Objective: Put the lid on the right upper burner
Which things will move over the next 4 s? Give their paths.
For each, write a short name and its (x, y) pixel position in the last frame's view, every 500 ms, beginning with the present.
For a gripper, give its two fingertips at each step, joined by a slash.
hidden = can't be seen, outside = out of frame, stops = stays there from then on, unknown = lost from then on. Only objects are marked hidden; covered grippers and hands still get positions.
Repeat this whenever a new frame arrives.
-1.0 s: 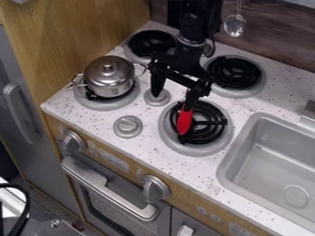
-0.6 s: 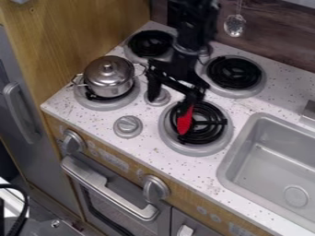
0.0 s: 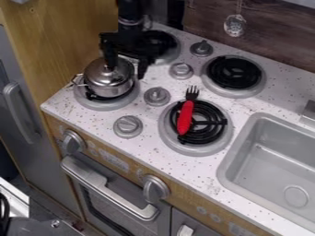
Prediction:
silver pot lid: (109, 70) (107, 68) (106, 67) (107, 67) (108, 67) (127, 60) (163, 72) (199, 84) (236, 95)
black robot gripper: (111, 68)/(140, 79) (101, 68)/(129, 75) (95, 69)/(124, 76) (96, 68)/(122, 74) (99, 67)/(110, 69) (119, 60)/(130, 62) (155, 71)/(166, 74) (192, 82)/(203, 86) (228, 93)/(239, 98)

